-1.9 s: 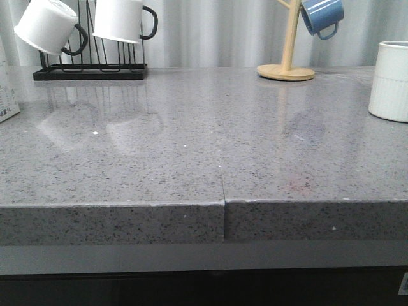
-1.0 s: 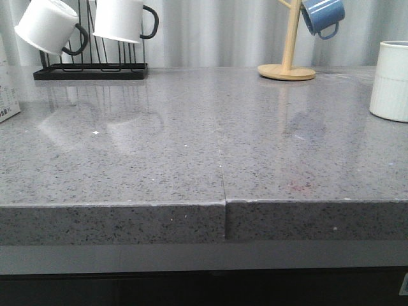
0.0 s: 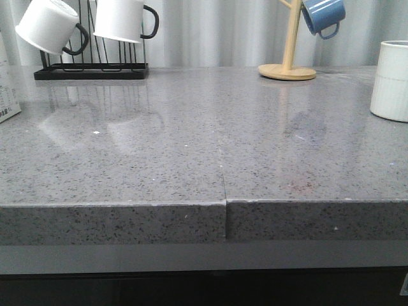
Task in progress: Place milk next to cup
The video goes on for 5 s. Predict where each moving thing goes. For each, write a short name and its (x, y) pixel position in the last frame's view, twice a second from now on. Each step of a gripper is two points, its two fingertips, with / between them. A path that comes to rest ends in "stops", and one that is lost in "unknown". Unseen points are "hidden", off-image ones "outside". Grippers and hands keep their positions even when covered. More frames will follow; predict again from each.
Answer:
white HOME mug: (399, 81) (399, 81) (399, 81) (399, 81) (398, 81) (399, 75) (351, 65) (268, 55) (218, 57) (216, 75) (216, 79)
robot's right gripper: outside outside outside outside outside outside outside (304, 19)/(306, 19) (244, 51)/(247, 51) (246, 69)/(249, 69) (241, 73)/(252, 74)

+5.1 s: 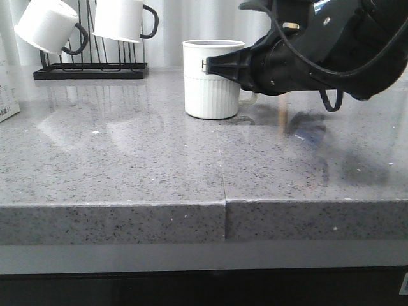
robot's right gripper: (240, 74)/(253, 74) (245, 71)/(259, 72) (242, 64)/(257, 65) (263, 55)/(278, 55) outside outside outside outside outside outside outside

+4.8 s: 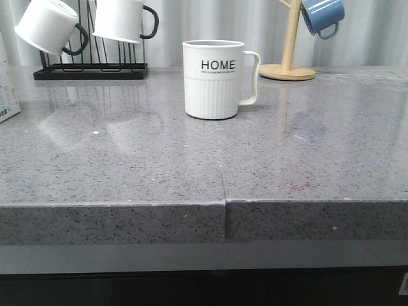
blue and white milk carton: (2, 78) (2, 78) (2, 78) (2, 78) (2, 78) (2, 78) (3, 75) (4, 72) (9, 65) (47, 54) (84, 43)
robot's left gripper: outside outside outside outside outside outside outside/(20, 74) outside/(29, 79) outside/(23, 68) (49, 24)/(74, 22) (109, 38)/(132, 32)

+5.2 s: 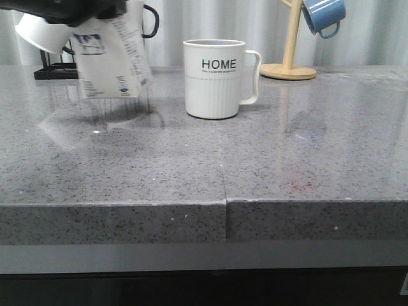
blue and white milk carton: (106, 40) (122, 47) (128, 54) (130, 56) stops
robot's left gripper: (140, 45)/(163, 39) (154, 59)/(177, 53) (161, 67)/(183, 61) (159, 72)/(188, 64) (150, 71)/(200, 59) (118, 63)/(174, 50) outside/(53, 7) outside outside outside outside

